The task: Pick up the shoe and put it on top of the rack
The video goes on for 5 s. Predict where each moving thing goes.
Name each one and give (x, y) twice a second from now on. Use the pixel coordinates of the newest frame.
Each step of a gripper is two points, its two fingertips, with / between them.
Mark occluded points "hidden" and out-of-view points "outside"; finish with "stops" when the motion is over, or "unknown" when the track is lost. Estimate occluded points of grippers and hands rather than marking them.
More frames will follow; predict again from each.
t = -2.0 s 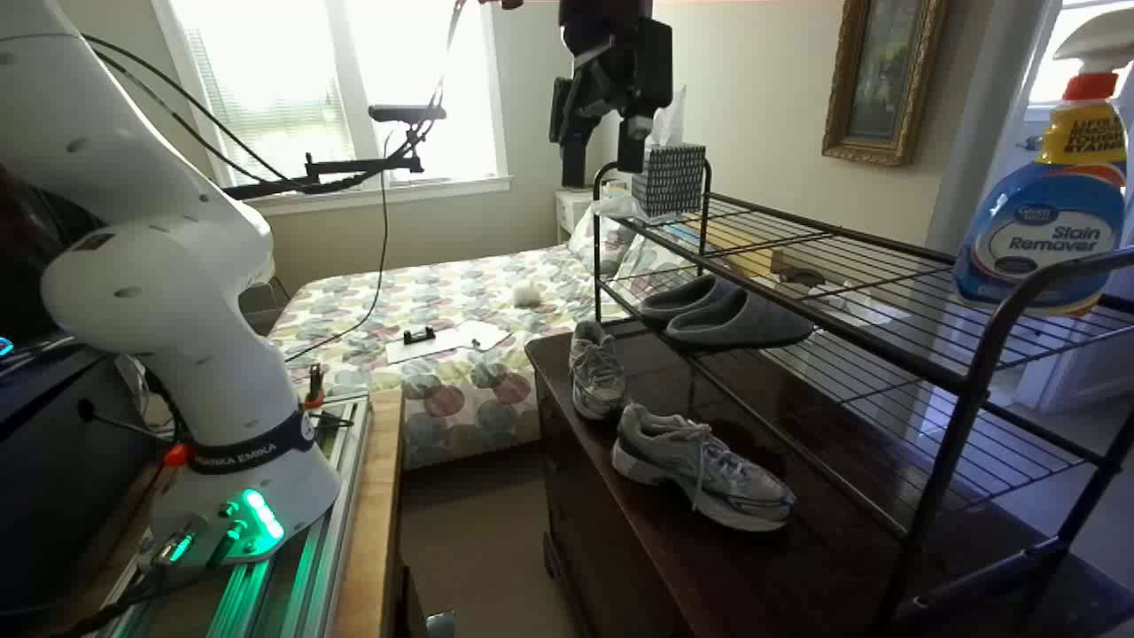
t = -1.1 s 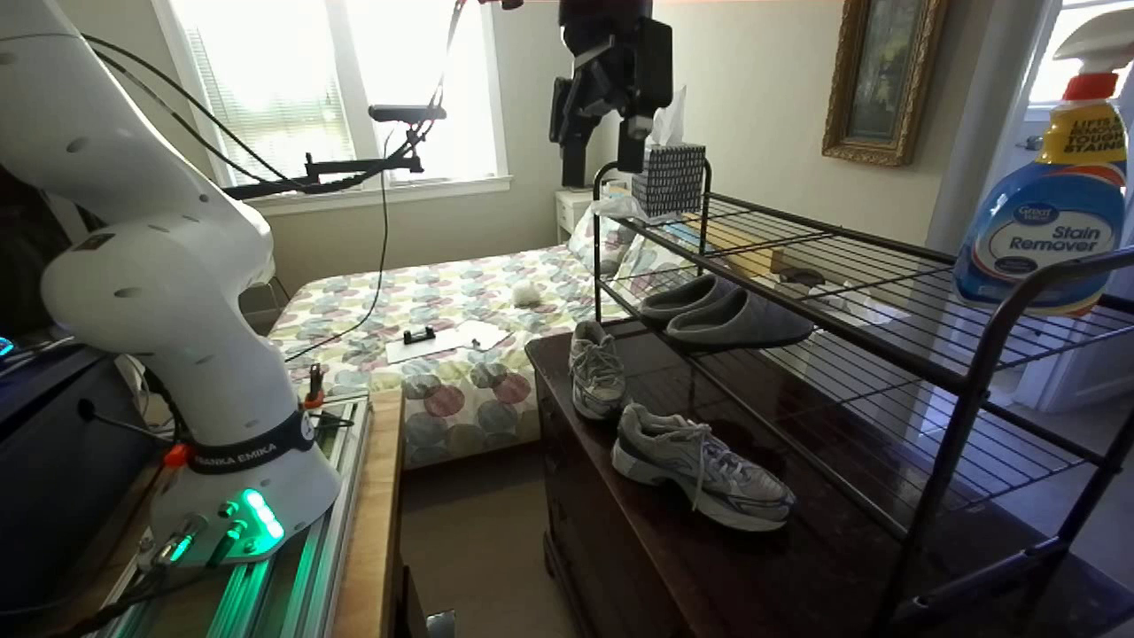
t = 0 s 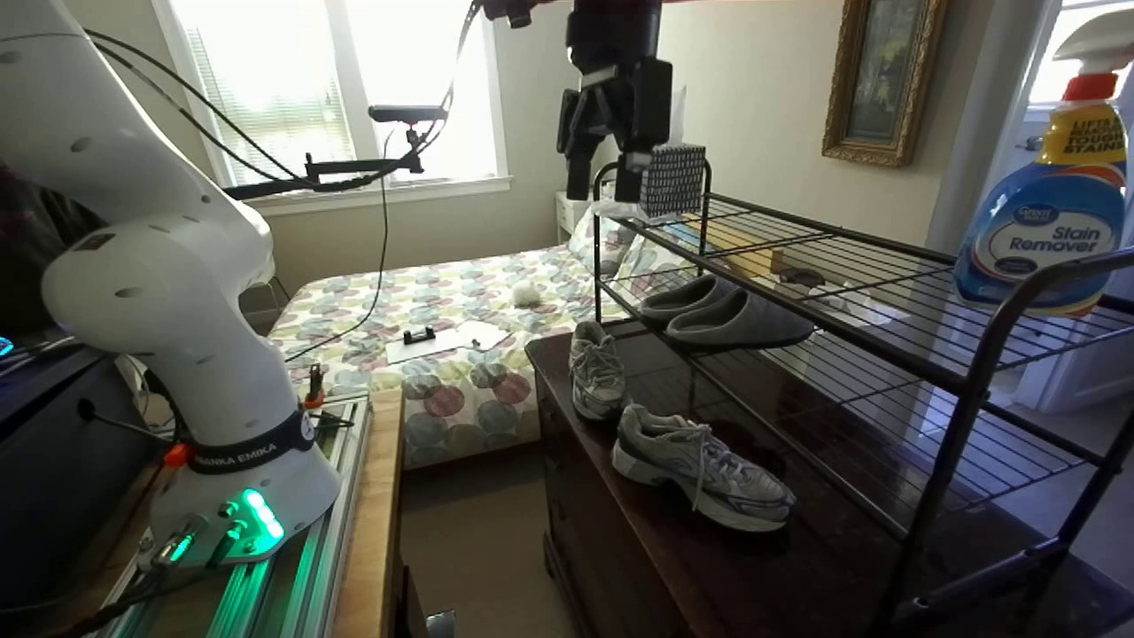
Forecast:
gripper: (628, 201)/(582, 201) (663, 335)/(637, 292) (666, 357)/(647, 308) (667, 397)/(673, 337) (678, 434)/(704, 376) (656, 481)/(685, 426) (634, 486)/(659, 433) (632, 475)/(653, 423) (632, 477)/(652, 427) (622, 486)/(644, 437) (633, 474)/(647, 442)

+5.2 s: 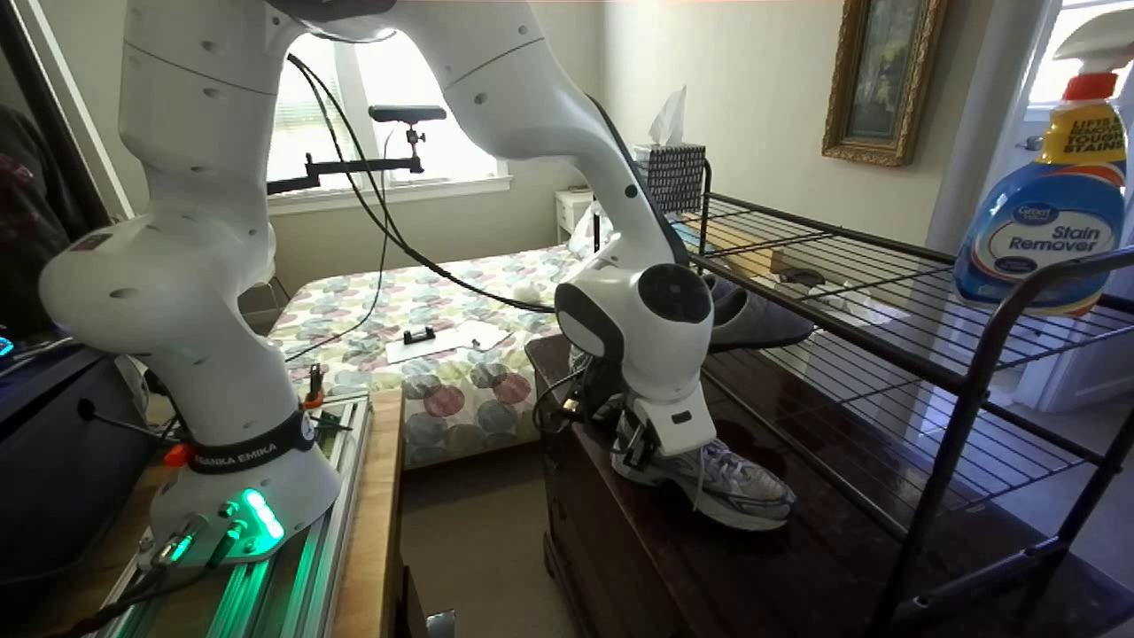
grey and blue running shoe: (703, 470) (707, 466) (689, 463) (669, 460) (651, 448) (646, 378) (641, 308) (641, 257) (643, 240) (647, 225) (657, 194)
gripper: (638, 468)/(648, 446) (644, 465)/(647, 458) (628, 488)/(631, 480) (589, 479)/(593, 471) (578, 448)/(583, 440) (584, 374)/(589, 366) (564, 311)/(569, 304) (566, 265)/(571, 260) (571, 255)/(575, 250) (573, 253)/(577, 248) (591, 206)/(592, 203)

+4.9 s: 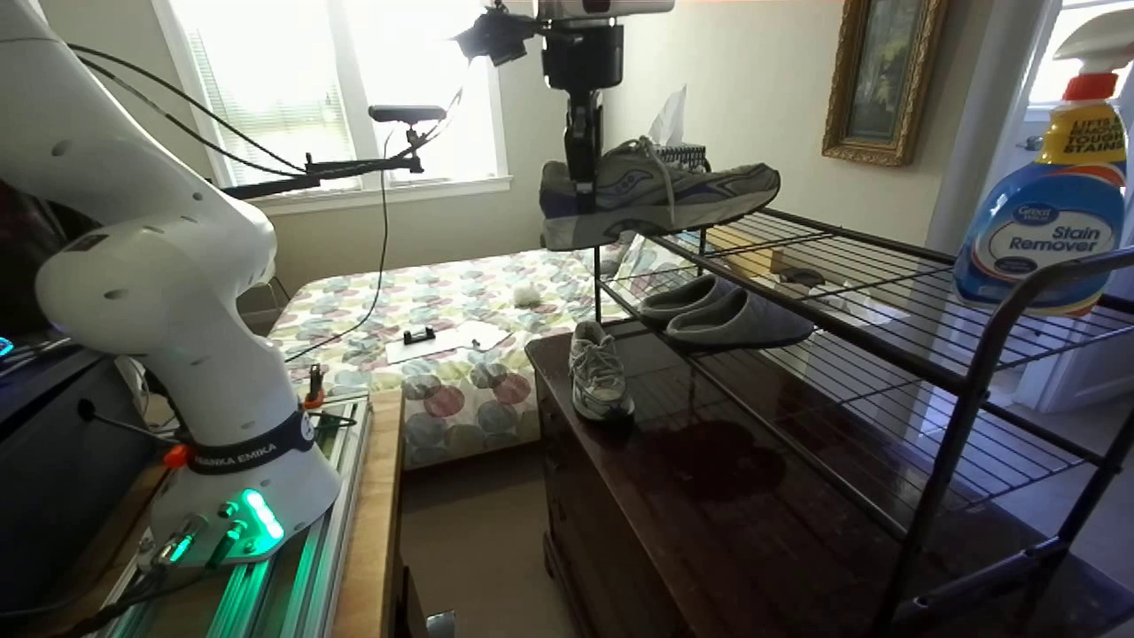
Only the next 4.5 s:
grey and blue running shoe: (654, 195) (678, 187) (702, 179) (725, 173) (736, 183) (724, 184) (719, 192) (716, 201) stops
gripper: (589, 212)/(590, 208) (639, 188)/(636, 185) (691, 173)/(686, 172) (701, 177)/(696, 176) (714, 190)/(708, 188) (700, 189)/(696, 187) (699, 196)/(695, 195) (698, 206)/(693, 204) (711, 193)/(693, 187) (725, 128)/(691, 127)

